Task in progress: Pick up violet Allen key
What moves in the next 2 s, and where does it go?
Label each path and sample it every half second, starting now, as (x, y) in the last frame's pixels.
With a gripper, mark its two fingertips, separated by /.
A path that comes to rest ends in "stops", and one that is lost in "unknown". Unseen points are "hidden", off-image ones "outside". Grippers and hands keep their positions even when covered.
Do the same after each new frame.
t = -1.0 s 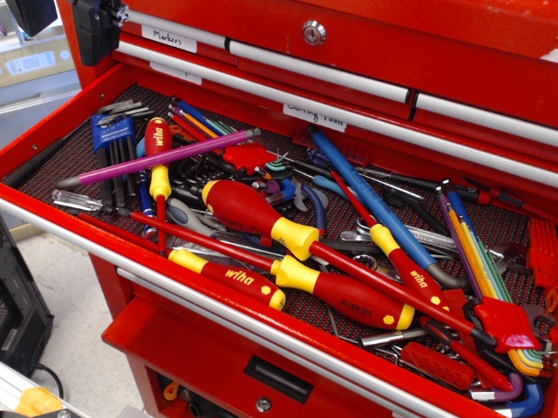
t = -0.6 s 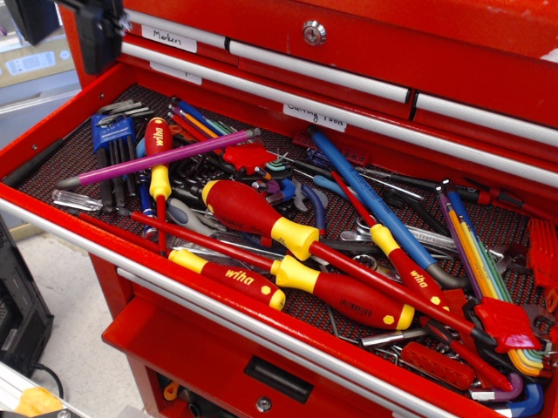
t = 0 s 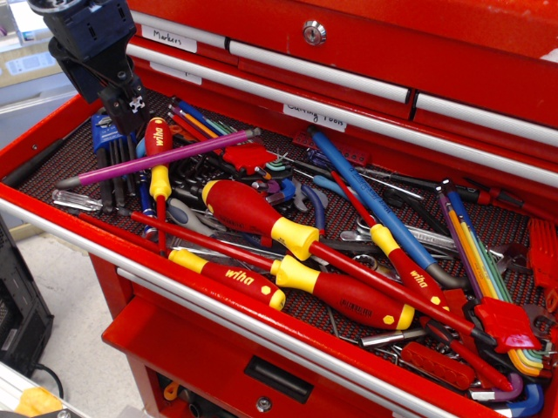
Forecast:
violet Allen key: (159, 159) (159, 159) (159, 159) (150, 158) (136, 155)
black robot gripper: (91, 103)/(127, 134) (103, 140)/(133, 165) (110, 172)/(136, 192) (111, 173)/(130, 190) (112, 171)/(121, 180)

